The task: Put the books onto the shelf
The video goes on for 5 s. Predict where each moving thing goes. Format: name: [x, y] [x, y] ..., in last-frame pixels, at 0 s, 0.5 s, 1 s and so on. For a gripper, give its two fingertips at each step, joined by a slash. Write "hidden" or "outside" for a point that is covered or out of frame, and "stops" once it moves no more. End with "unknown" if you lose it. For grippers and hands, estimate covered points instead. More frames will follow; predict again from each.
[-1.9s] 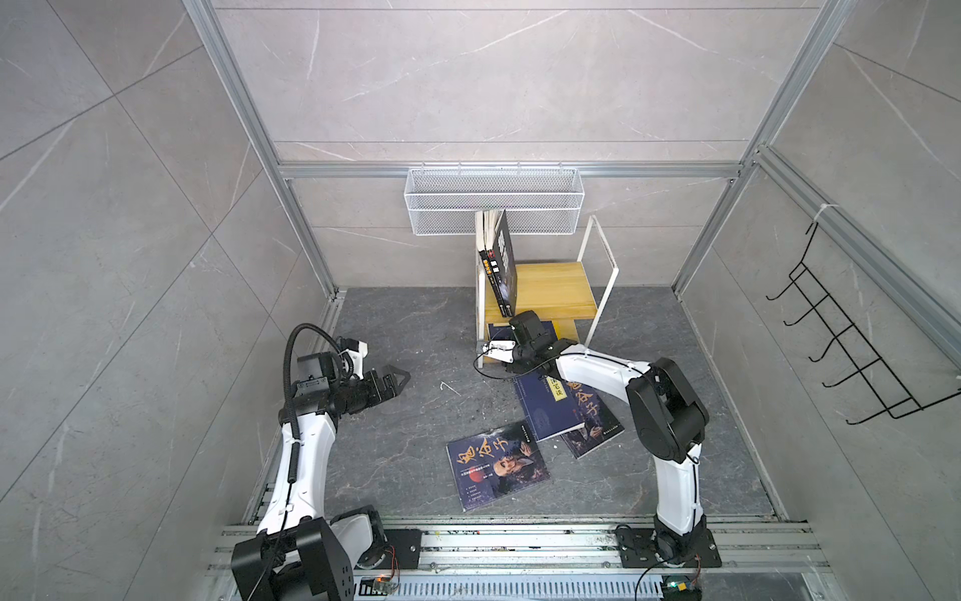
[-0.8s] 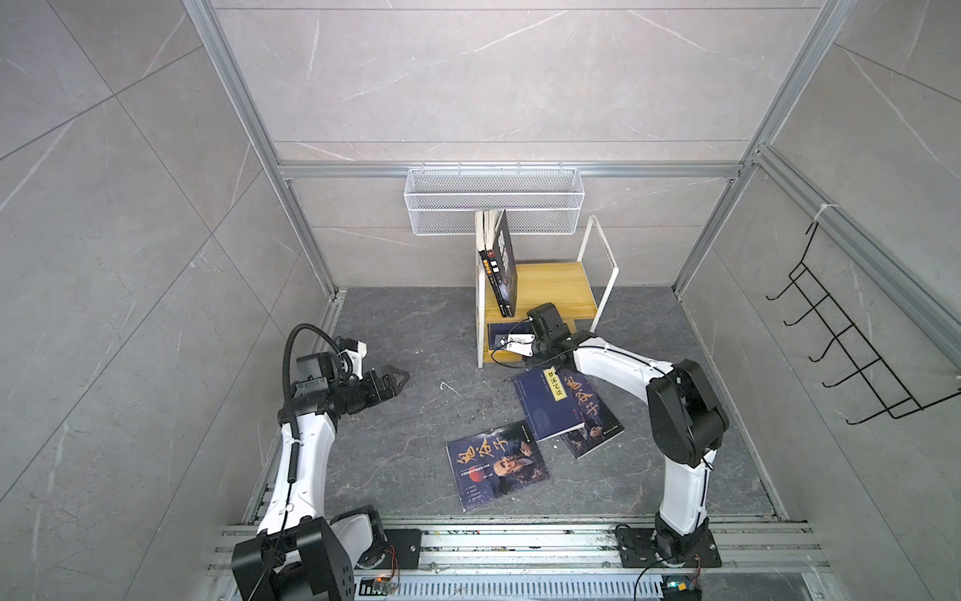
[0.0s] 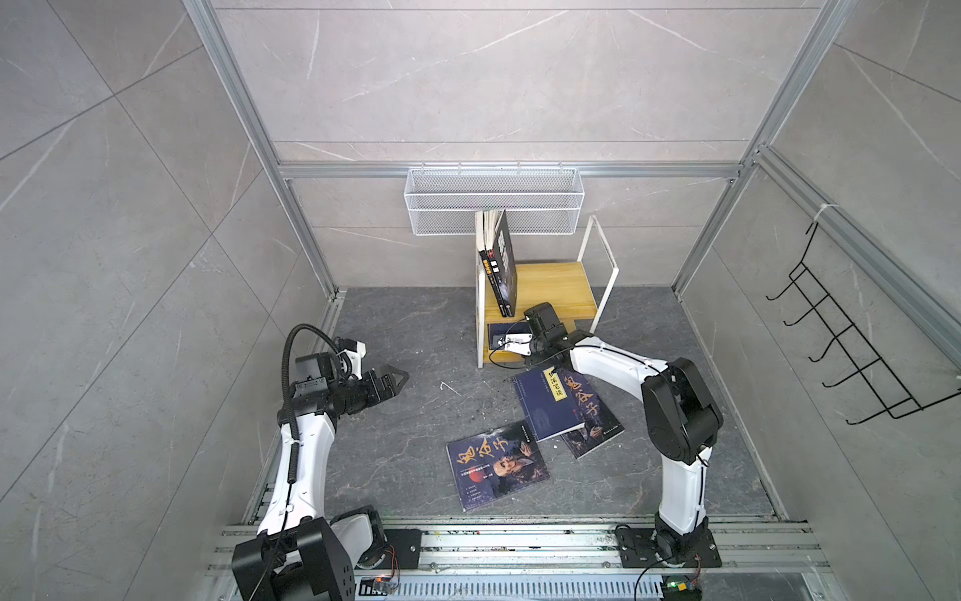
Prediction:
purple book with gold lettering: [497, 464] [497, 464] [497, 464] [497, 464] [497, 464] [496, 462] [486, 448] [488, 435] [488, 418] [483, 409] [473, 406]
robot's left gripper: [379, 389]/[407, 375] [378, 389]/[406, 375] [380, 388]/[406, 375] [417, 393]/[437, 394] [438, 422]/[454, 429] [445, 439]/[456, 445] [446, 440]/[453, 444] [450, 435]/[451, 435] [460, 417]/[461, 418] [459, 409]/[460, 410] [454, 408]/[458, 409]
robot's right gripper: [527, 347]/[528, 337] [526, 345]/[527, 336] [527, 346]/[528, 334] [521, 409]/[523, 386] [526, 487]/[523, 459] [520, 492]/[517, 465] [506, 474]/[506, 449] [497, 473]/[496, 448] [487, 466]/[487, 443] [482, 447]/[486, 426] [476, 426]/[476, 425]

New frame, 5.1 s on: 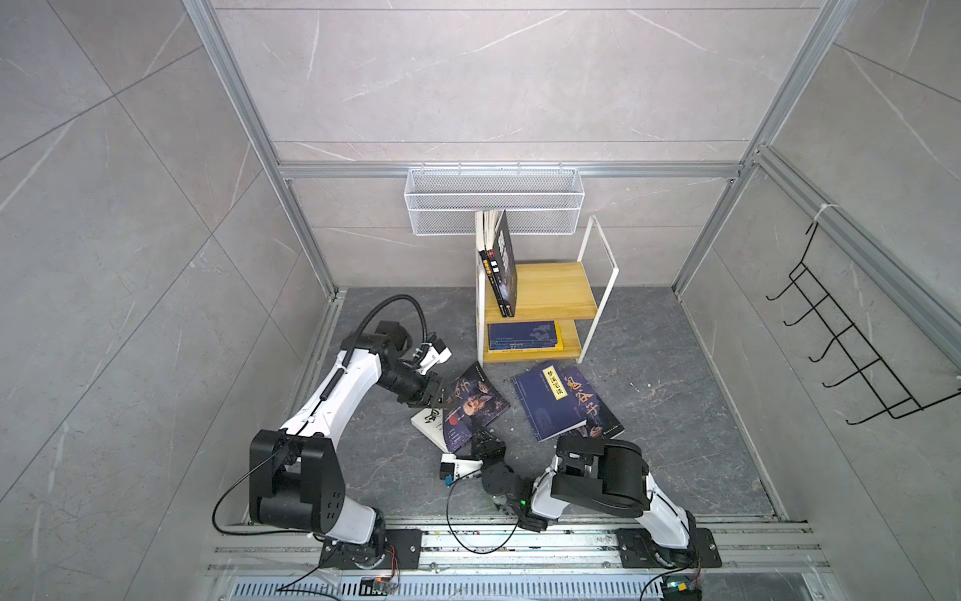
purple book with gold lettering: [470, 406] [452, 398] [439, 371] [442, 374] [443, 372] [431, 378] [429, 379] [436, 380] [447, 385] [468, 373] [510, 335]
robot's left gripper: [444, 405]/[458, 405] [390, 382]/[417, 370] [386, 382]/[406, 361] [397, 383]/[408, 360] [395, 382]/[405, 359] [403, 385]/[411, 364] [408, 378]/[410, 373] [418, 377]/[419, 373] [425, 378]/[427, 374] [405, 372]/[419, 352] [382, 369]/[399, 351]
robot's right gripper: [475, 427]/[475, 425] [468, 415]/[468, 412] [445, 387]/[447, 384] [448, 392]/[449, 388] [448, 391]/[449, 388] [440, 393]/[441, 390] [436, 399]/[437, 396] [440, 397]/[448, 382] [452, 387]/[453, 385] [464, 387]/[465, 384] [517, 357]/[522, 353]

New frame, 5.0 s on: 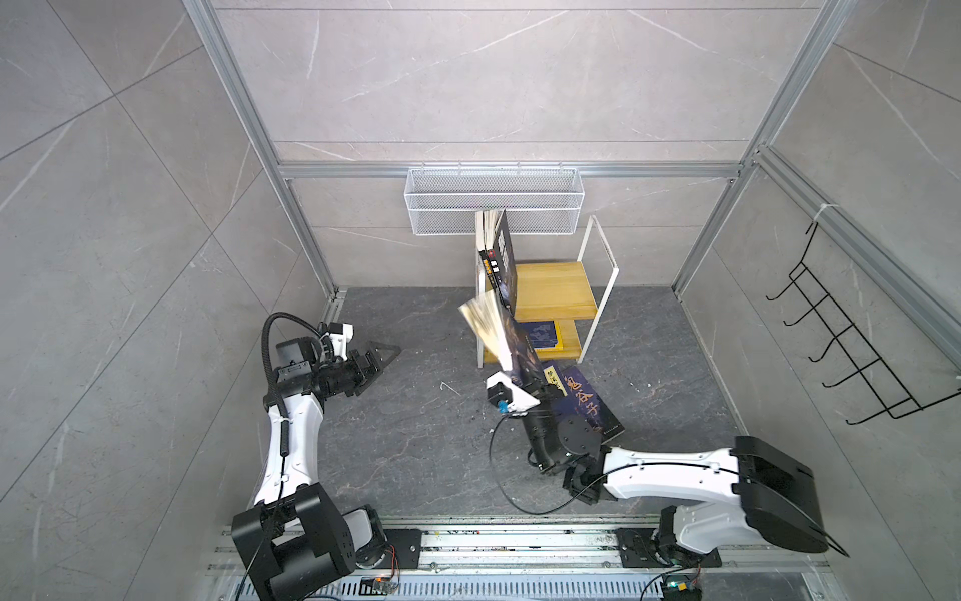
purple book with gold lettering: [506, 340] [563, 267] [553, 251] [543, 248] [539, 249] [536, 251] [527, 255] [527, 258] stops
robot's right gripper: [512, 360]/[517, 357] [551, 306]/[557, 304] [544, 275]/[550, 275] [531, 271]/[537, 271] [525, 276]/[536, 274] [520, 280]/[534, 277] [507, 285]/[528, 278] [507, 297]/[532, 285] [502, 297]/[528, 281] [540, 315]/[561, 303] [538, 251]/[552, 247]

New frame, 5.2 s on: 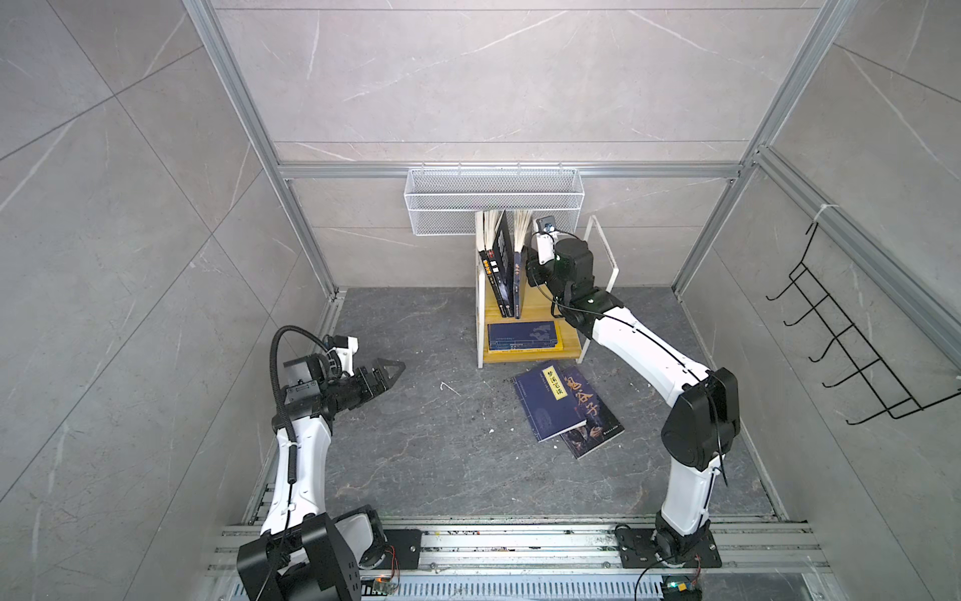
blue book with yellow label: [548, 401] [548, 401] [548, 401] [548, 401] [548, 401] [548, 401] [548, 401] [548, 401] [546, 400] [535, 400] [528, 398]
robot's left gripper: [381, 380]/[403, 366] [381, 380]/[403, 365] [383, 380]/[405, 366] [415, 389]/[433, 375] [458, 394]/[474, 379] [486, 402]/[502, 387] [486, 403]/[502, 387] [494, 408]/[510, 390] [497, 410]/[513, 391] [502, 408]/[517, 389] [504, 409]/[516, 393]
robot's right gripper: [528, 248]/[542, 244] [520, 261]/[536, 256] [532, 248]/[549, 244] [570, 301]/[596, 298] [576, 366]/[612, 368] [584, 393]/[614, 398] [584, 404]/[608, 408] [566, 403]/[582, 404] [564, 403]/[574, 403] [550, 405]/[560, 405] [543, 405]/[552, 405]

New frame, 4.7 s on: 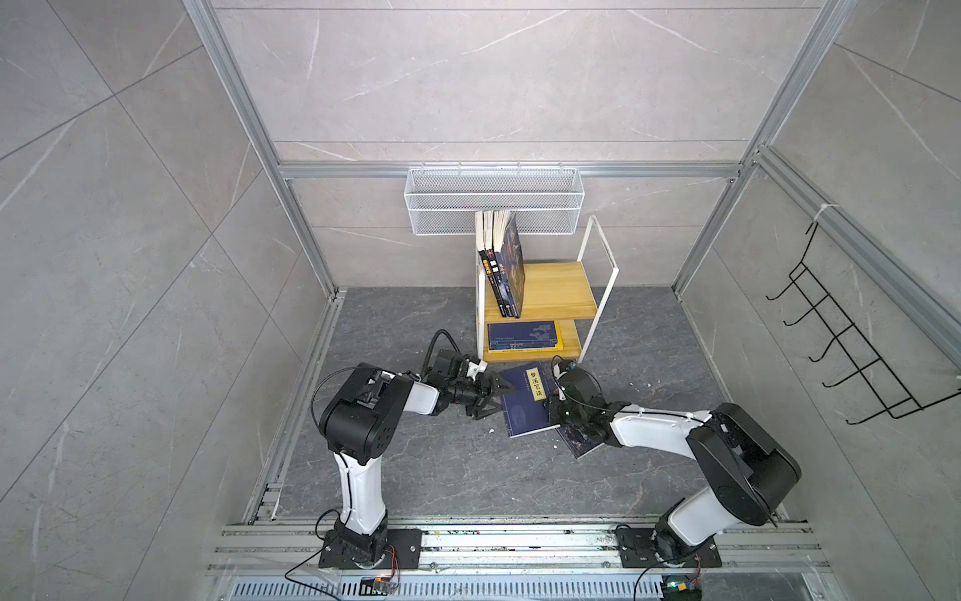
blue book with yellow label: [529, 400] [527, 396] [524, 394] [519, 392] [515, 374] [513, 369] [514, 369] [513, 382] [507, 404] stops
robot's left gripper: [503, 408]/[517, 391] [506, 410]/[517, 395] [523, 414]/[527, 409] [517, 411]/[519, 410] [510, 395]/[512, 393] [509, 392]/[511, 390] [507, 385]/[508, 384] [496, 392]/[507, 379] [465, 380]/[478, 367] [453, 419]/[470, 400] [464, 408]/[476, 395]
robot's right gripper: [543, 405]/[553, 405] [543, 402]/[551, 403] [541, 405]/[548, 405] [544, 426]/[566, 420] [540, 429]/[567, 404] [516, 418]/[532, 392] [517, 397]/[521, 391] [545, 384]/[546, 383] [543, 396]/[546, 391] [520, 395]/[531, 388] [521, 401]/[536, 400]

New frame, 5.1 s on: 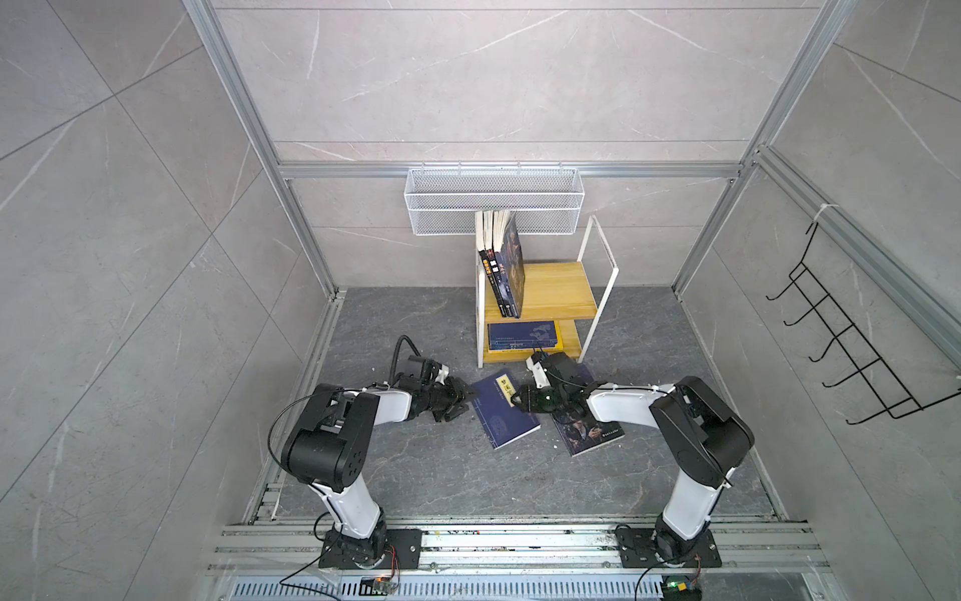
blue book with yellow label: [505, 410] [503, 407] [501, 405] [502, 402] [506, 396] [500, 394] [491, 402] [482, 406] [474, 394] [464, 375] [466, 373]
robot's left gripper: [469, 408]/[480, 395] [475, 406]/[483, 398] [480, 411]/[488, 403] [476, 412]/[489, 400] [445, 365]/[464, 367] [448, 374]/[460, 392] [465, 390]/[466, 409] [466, 399]/[466, 402] [455, 384]/[455, 384] [447, 365]/[448, 363] [447, 362]/[448, 360]
robot's right gripper: [512, 401]/[526, 401] [509, 410]/[516, 415] [494, 402]/[501, 412] [499, 402]/[500, 403] [503, 393]/[505, 393] [500, 407]/[501, 404] [489, 417]/[489, 414] [488, 419]/[489, 408] [514, 406]/[530, 370] [477, 422]/[493, 390] [450, 409]/[464, 387]

